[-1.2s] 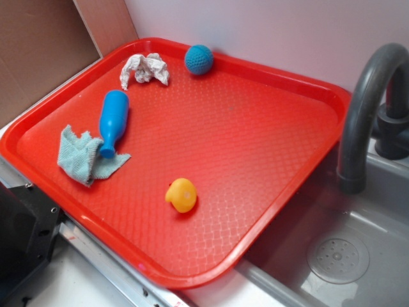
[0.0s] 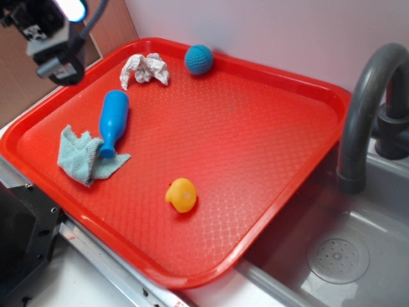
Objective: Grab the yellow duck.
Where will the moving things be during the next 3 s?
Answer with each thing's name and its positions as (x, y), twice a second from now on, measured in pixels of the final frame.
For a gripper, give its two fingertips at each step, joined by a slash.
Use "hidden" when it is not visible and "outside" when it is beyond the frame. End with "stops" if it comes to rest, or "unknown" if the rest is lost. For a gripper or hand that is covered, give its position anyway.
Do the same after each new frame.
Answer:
robot's right gripper: (96, 27)/(93, 73) (158, 89)/(144, 132) (192, 145)/(180, 186) (194, 184)/(182, 227) (184, 196)/(178, 239) (182, 201)/(181, 233) (132, 125)/(144, 149)

